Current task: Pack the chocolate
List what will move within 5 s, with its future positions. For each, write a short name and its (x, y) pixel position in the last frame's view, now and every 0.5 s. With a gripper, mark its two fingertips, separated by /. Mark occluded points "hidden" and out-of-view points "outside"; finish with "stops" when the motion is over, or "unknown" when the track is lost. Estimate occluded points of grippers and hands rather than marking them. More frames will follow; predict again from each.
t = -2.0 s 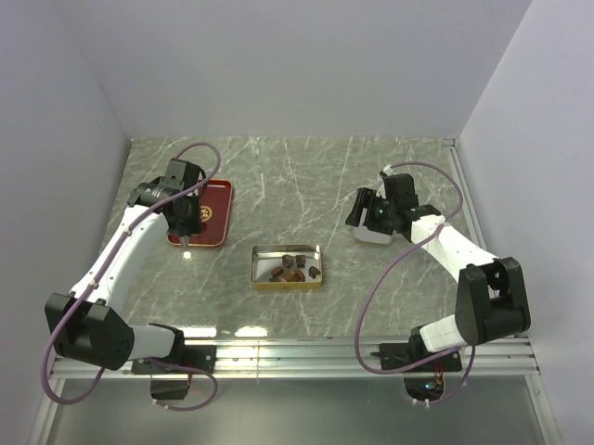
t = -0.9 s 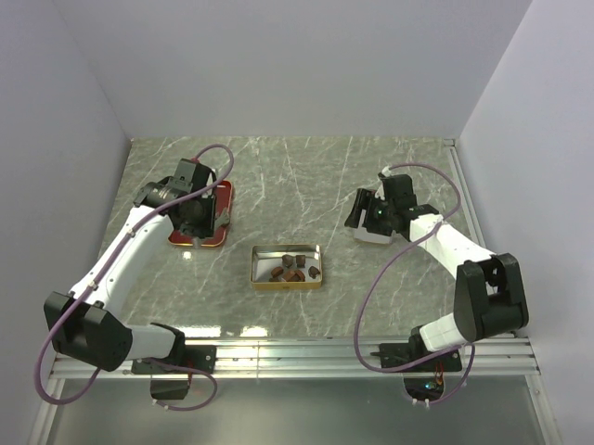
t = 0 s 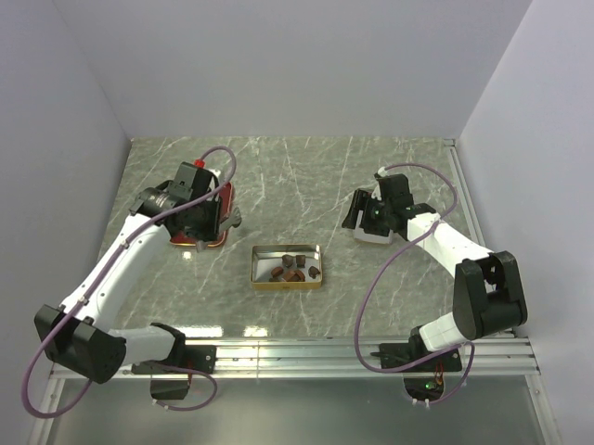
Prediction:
metal tongs: (220, 231) (238, 235) (249, 244) (260, 256) (259, 241) (219, 178) (196, 186) (195, 204) stops
dark chocolate piece: (237, 223) (262, 227) (277, 240) (291, 265) stops
robot's left gripper: (209, 237)/(218, 238) (225, 242)/(234, 244) (237, 252)/(246, 255) (242, 261)/(252, 266) (244, 249)/(254, 253) (218, 196)/(230, 196) (191, 198)/(204, 196) (190, 216)/(203, 214) stops

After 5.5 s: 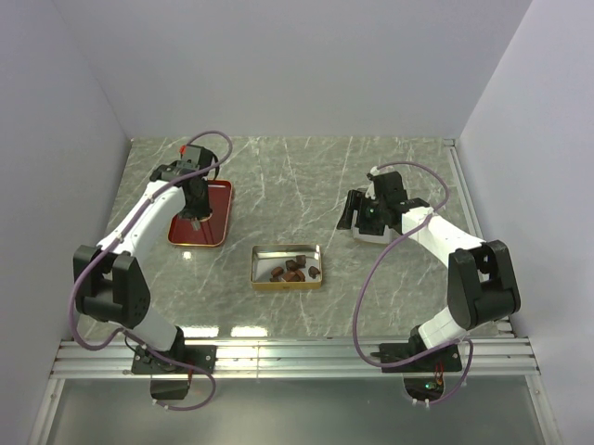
metal tongs: (196, 209) (197, 205) (225, 222) (240, 234) (239, 254) (233, 263) (209, 231) (185, 200) (181, 197) (182, 209) (182, 210)
light brown chocolate piece: hidden hidden (243, 214) (266, 223) (266, 245) (271, 265) stops
robot's left gripper: (193, 218)/(201, 217) (195, 215)/(203, 214) (216, 232)/(223, 233) (230, 242)/(238, 243) (227, 266)/(234, 268) (223, 275)/(234, 276) (221, 251)/(232, 252) (178, 216)/(190, 215) (173, 208)/(185, 207) (175, 220)/(187, 219) (174, 220)/(186, 218)

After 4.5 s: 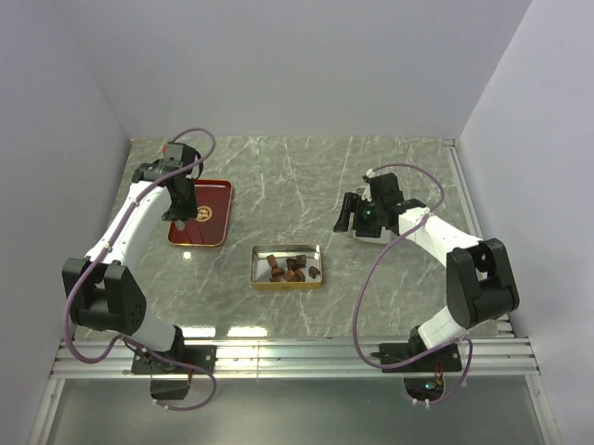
metal tongs: (182, 210) (182, 210) (182, 211) (183, 212) (184, 214) (198, 216) (227, 220) (248, 237) (251, 254) (251, 255) (243, 236)
brown square chocolate piece: hidden hidden hidden hidden hidden (210, 214) (246, 216) (273, 233) (278, 253) (282, 261) (282, 261)
robot's left gripper: (175, 220)/(187, 219) (174, 220)/(186, 219) (177, 219)/(187, 218) (178, 220)/(187, 219) (179, 223)/(187, 222) (187, 226)/(195, 225) (218, 226)/(227, 226) (240, 249)/(249, 249) (239, 264)/(248, 265) (237, 266)/(248, 268) (229, 243)/(241, 244)

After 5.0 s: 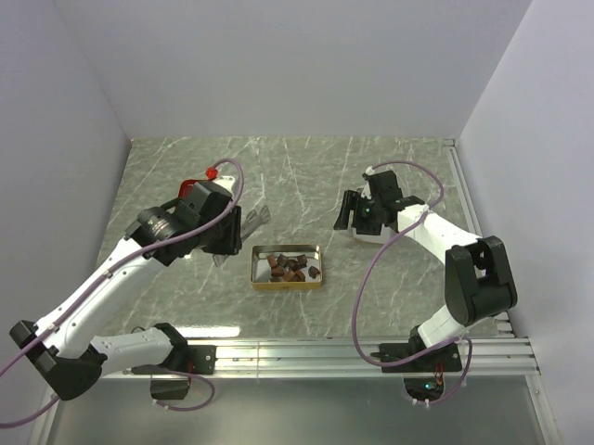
metal tongs: (242, 235) (237, 186) (248, 191) (255, 196) (260, 194) stops
robot's left gripper: (229, 243)/(241, 244) (229, 200)/(240, 202) (242, 196)/(252, 199) (248, 205)/(257, 207) (250, 205)/(263, 207) (241, 200)/(269, 205) (258, 165)/(288, 163) (254, 186)/(283, 181) (251, 196)/(280, 190) (251, 196)/(280, 190) (248, 191)/(278, 186)
robot's right gripper: (335, 227)/(356, 231) (335, 226)/(355, 230) (337, 223)/(358, 227) (339, 223)/(359, 227) (346, 219)/(368, 223) (363, 212)/(385, 218) (388, 194)/(412, 201) (388, 207)/(408, 217) (387, 227)/(399, 232) (394, 232)/(396, 232) (392, 231)/(392, 231)

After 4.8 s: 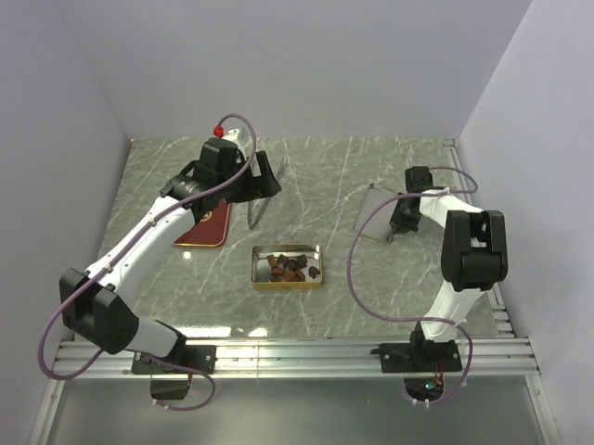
gold tin lid with bear print: (379, 213) (372, 198) (333, 187) (309, 184) (302, 185) (300, 184) (299, 192) (299, 198) (296, 200) (300, 202) (306, 195)
robot's left gripper: (250, 193)/(279, 188) (248, 186)/(278, 184) (260, 162)/(287, 167) (255, 150)/(278, 168) (263, 159)/(283, 175) (272, 171)/(289, 174) (277, 175)/(289, 171) (279, 183)/(286, 180) (280, 184)/(282, 183) (281, 194)/(283, 192) (290, 186)/(292, 183)
robot's right gripper: (394, 231)/(394, 231) (388, 218)/(388, 218) (356, 204)/(356, 204) (321, 214)/(321, 214) (317, 212)/(317, 212) (318, 208)/(318, 208) (321, 214)/(321, 214) (323, 211)/(323, 211) (321, 212)/(324, 212) (327, 196)/(342, 193) (323, 213)/(337, 197)

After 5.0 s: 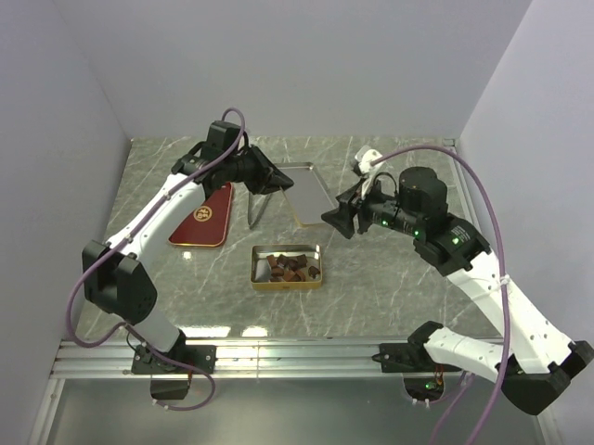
gold tin lid with bear print: (306, 194) (303, 197) (304, 198) (304, 199) (304, 203) (306, 209) (311, 212) (317, 216) (323, 229) (328, 242) (327, 251)
robot's left gripper: (290, 185)/(292, 183) (291, 188)/(293, 185) (291, 189)/(293, 186) (291, 194)/(293, 191) (290, 198)/(293, 193) (289, 214)/(303, 196) (265, 201)/(281, 187) (251, 215)/(270, 207) (247, 234)/(268, 228) (248, 244)/(270, 240) (246, 265)/(268, 261)
robot's right gripper: (322, 214)/(335, 198) (307, 231)/(318, 209) (310, 234)/(320, 212) (312, 224)/(319, 211) (311, 225)/(314, 218) (309, 224)/(310, 222) (309, 220)/(311, 218) (320, 211)/(321, 210) (333, 218)/(334, 218) (339, 228)/(340, 228) (342, 237)/(343, 237)

